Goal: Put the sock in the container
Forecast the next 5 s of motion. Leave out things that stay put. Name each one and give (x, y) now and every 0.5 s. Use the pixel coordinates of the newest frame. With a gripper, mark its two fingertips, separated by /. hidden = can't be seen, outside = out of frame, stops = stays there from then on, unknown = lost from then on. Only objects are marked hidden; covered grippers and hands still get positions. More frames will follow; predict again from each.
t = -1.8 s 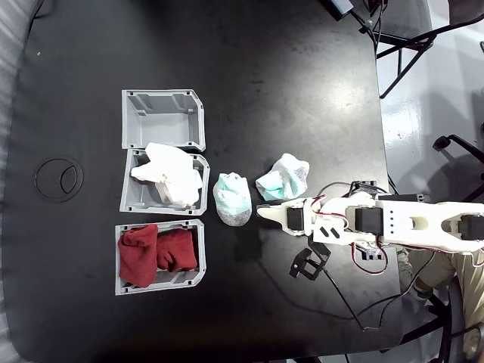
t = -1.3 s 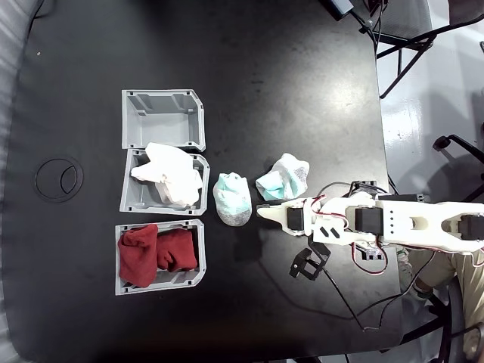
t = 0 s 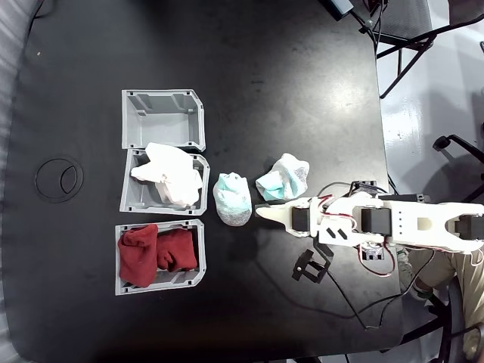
gripper: (255, 210)/(255, 210) (277, 211)/(277, 211) (296, 203)/(296, 203) (288, 193)/(288, 193) (293, 174)/(293, 174) (295, 172)/(295, 172) (300, 175)/(282, 178) (302, 177)/(276, 182) (296, 174)/(272, 178) (294, 177)/(276, 180) (291, 172)/(290, 172)

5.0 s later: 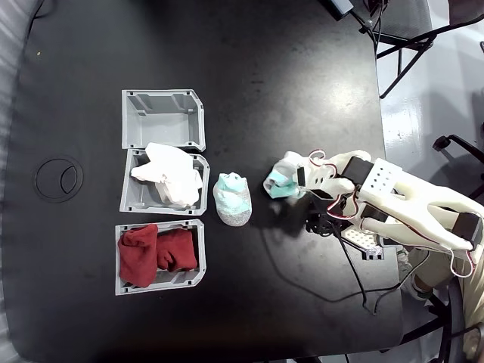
white, mint and grey sock: (287, 177) (259, 135) (194, 104) (159, 100) (159, 112) (166, 120) (169, 124) stops
gripper: (291, 172)/(290, 172) (266, 132)/(265, 132) (198, 98)/(197, 98) (164, 95)/(162, 95) (169, 114)/(168, 114) (170, 115)/(161, 115) (170, 110)/(148, 109) (196, 153)/(194, 153) (249, 225)/(248, 225) (313, 225)/(313, 225) (297, 216)/(297, 217)

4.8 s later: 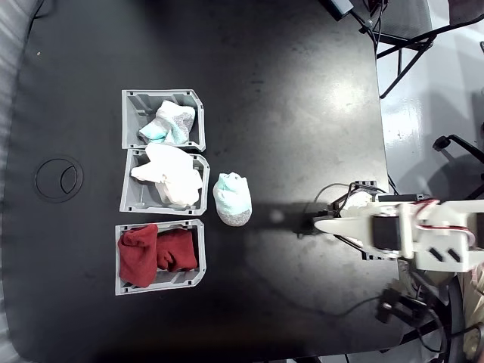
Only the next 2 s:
gripper: (312, 224)/(312, 224) (279, 202)/(279, 202) (272, 203)/(272, 203) stops

